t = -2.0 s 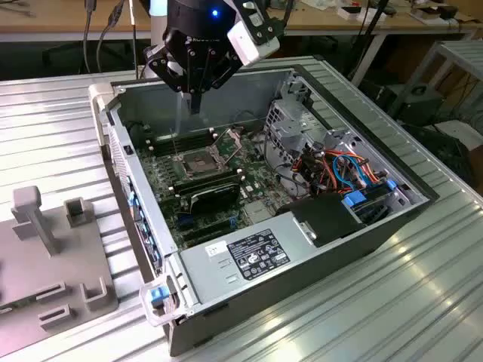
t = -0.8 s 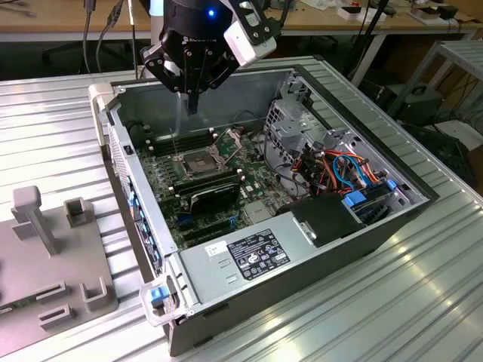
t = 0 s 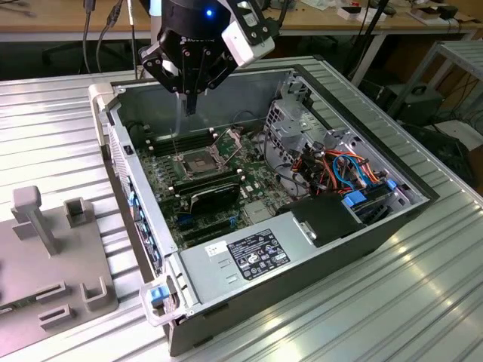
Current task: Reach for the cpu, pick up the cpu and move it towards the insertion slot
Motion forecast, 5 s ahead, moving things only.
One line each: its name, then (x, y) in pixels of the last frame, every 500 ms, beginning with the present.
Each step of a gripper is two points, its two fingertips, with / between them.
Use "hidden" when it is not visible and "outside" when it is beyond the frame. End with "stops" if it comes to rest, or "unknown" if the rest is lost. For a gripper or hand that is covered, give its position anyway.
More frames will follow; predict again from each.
gripper: (189, 119)/(189, 119) (189, 119)/(188, 119) (188, 119)/(187, 120) (187, 120)/(187, 120) (186, 120)/(186, 120) (184, 120)/(183, 120) (177, 121)/(177, 121) (175, 122)/(175, 122) (174, 122)/(173, 122) (173, 122)/(173, 122) (169, 123)/(169, 123)

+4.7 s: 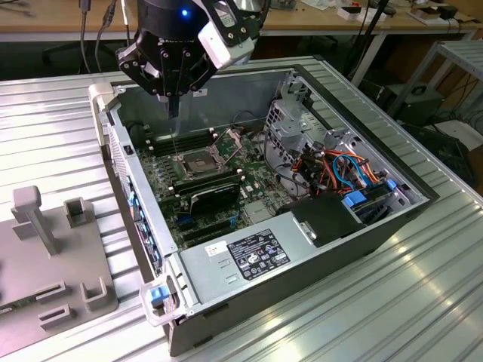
gripper: (172, 122)/(172, 122) (167, 124)/(166, 124) (164, 124)/(164, 124) (161, 125)/(161, 125) (157, 125)/(157, 126) (151, 127)/(151, 127) (147, 128)/(147, 128) (142, 129)/(141, 129) (134, 130)/(134, 130) (124, 132)/(123, 132) (112, 134)/(112, 134)

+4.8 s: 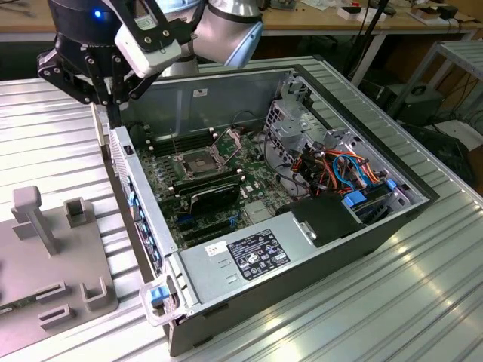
gripper: (116, 134)/(115, 134) (105, 136)/(105, 136) (95, 138)/(95, 138) (78, 141)/(78, 141) (57, 145)/(57, 146) (43, 151)/(42, 151) (28, 157)/(28, 158) outside outside outside outside

